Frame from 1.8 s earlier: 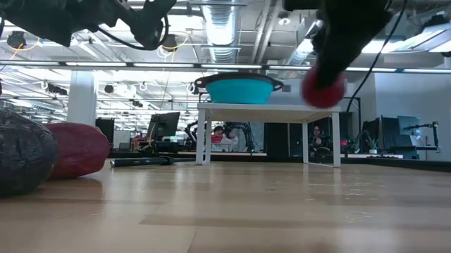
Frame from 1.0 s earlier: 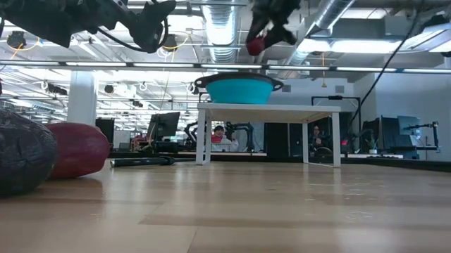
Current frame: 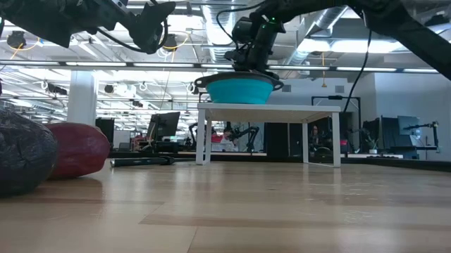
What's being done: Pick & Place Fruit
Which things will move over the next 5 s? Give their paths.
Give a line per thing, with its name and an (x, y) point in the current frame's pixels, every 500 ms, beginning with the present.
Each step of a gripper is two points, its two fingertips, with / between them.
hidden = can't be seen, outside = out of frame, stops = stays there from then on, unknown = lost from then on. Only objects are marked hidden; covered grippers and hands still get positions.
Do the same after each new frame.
large dark red oblong fruit: (70, 150) (70, 150) (70, 150) (70, 150) (71, 150) (77, 150) (84, 150) (85, 150) (87, 126) (118, 44) hidden
robot's left gripper: (172, 3)/outside (172, 3)/outside (172, 3)/outside (165, 52)/(144, 21) (113, 81)/(85, 58) (84, 132)/(67, 123) (94, 150)/(91, 145) (94, 158)/(91, 157) (101, 146)/(83, 144) (159, 32)/outside outside
robot's right gripper: (237, 94)/(247, 98) (237, 94)/(248, 99) (234, 91)/(245, 95) (231, 22)/(239, 25) outside (255, 29)/(283, 34) (224, 41)/(264, 54) (185, 17)/(233, 39) (197, 49)/(239, 59) (248, 17)/(289, 44) outside/(199, 37)

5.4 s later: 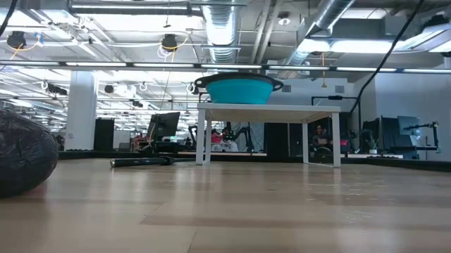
large dark red oblong fruit: hidden hidden hidden hidden hidden hidden (343, 41) (263, 15) (258, 66) hidden hidden
robot's left gripper: outside outside outside outside outside outside (191, 30)/outside (184, 107)/(162, 95) (206, 83)/(204, 77) (205, 73)/(205, 66) (206, 71)/(206, 64)
robot's right gripper: outside outside outside outside outside outside (358, 20)/(316, 31) (259, 14)/(265, 21) (250, 71)/(258, 73) (238, 83)/(245, 82) (235, 81)/(242, 82)

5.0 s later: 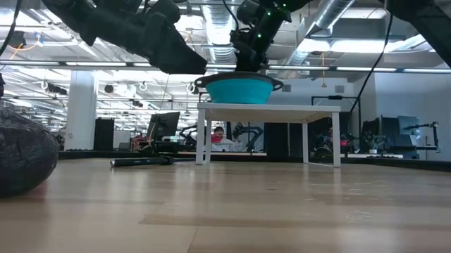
robot's left gripper: (206, 71)/(206, 64) (207, 70)/(206, 61) (207, 70)/(206, 61) (207, 69)/(206, 60) (204, 68)/(203, 59) (169, 63)/(167, 53) (148, 70)/(134, 53) (56, 110)/(49, 104) (13, 126)/(37, 118) outside/(23, 142) outside/(13, 145)
robot's right gripper: (235, 81)/(242, 82) (234, 94)/(240, 95) (230, 92)/(239, 92) (231, 87)/(240, 84) (230, 65)/(238, 64) (221, 53)/(227, 57) (204, 13)/(214, 33) (183, 48)/(203, 64) (178, 50)/(198, 66) (178, 57)/(199, 71) (180, 65)/(201, 77)

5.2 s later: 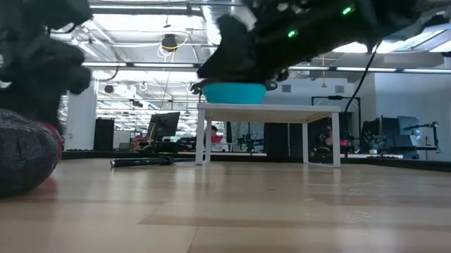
dark round fruit: hidden (143, 49) (151, 16) (155, 7) (157, 5) (193, 18) (282, 54) (267, 41) (240, 63) (240, 77) (241, 78)
robot's left gripper: (35, 139)/(53, 125) (155, 53)/(144, 18) (170, 18)/outside (173, 9)/outside (176, 9)/outside (183, 17)/outside (186, 20)/outside (190, 64)/(166, 33) (190, 93)/(168, 66) stops
robot's right gripper: (198, 75)/(220, 81) (190, 48)/(208, 59) outside outside outside (155, 5)/(165, 16) (278, 48)/(277, 65) (257, 38)/(271, 51) (232, 60)/(245, 68) (233, 79)/(247, 86) (234, 80)/(248, 87)

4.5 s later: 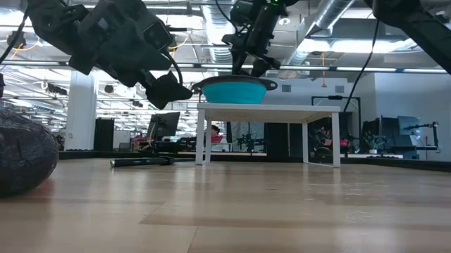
robot's left gripper: (190, 94)/(168, 66) (190, 94)/(168, 66) (190, 94)/(168, 66) (190, 94)/(168, 66) (190, 94)/(168, 66) (188, 69)/(169, 43) (167, 23)/(147, 2) (143, 64)/(124, 49) (43, 97)/(20, 77) (40, 129)/(25, 108) (41, 158)/(26, 145)
robot's right gripper: (233, 79)/(247, 86) (234, 80)/(248, 87) (234, 85)/(247, 91) (230, 84)/(247, 92) (225, 71)/(244, 80) (227, 26)/(241, 31) (236, 40)/(247, 42) (180, 62)/(204, 85) (157, 98)/(183, 117) (157, 93)/(182, 111) (157, 94)/(182, 111)

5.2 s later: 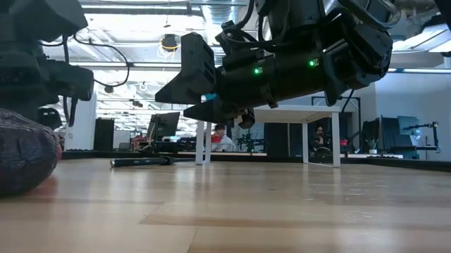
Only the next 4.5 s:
bright red fruit: (40, 150) (92, 115) (185, 5) hidden hidden hidden hidden hidden hidden hidden
robot's left gripper: (42, 163)/(29, 152) (109, 129)/(96, 118) (197, 10)/outside (226, 43)/(235, 37) (218, 70)/(228, 67) (216, 73)/(228, 70) (210, 43)/(218, 41) (172, 35)/(165, 29) (90, 85)/(61, 70) outside
robot's right gripper: (157, 97)/(182, 114) (157, 109)/(184, 125) (160, 107)/(187, 125) (158, 94)/(185, 116) (154, 88)/(181, 112) (154, 87)/(181, 112) (151, 86)/(177, 112) (154, 93)/(179, 116) (157, 103)/(182, 122) (160, 110)/(184, 126)

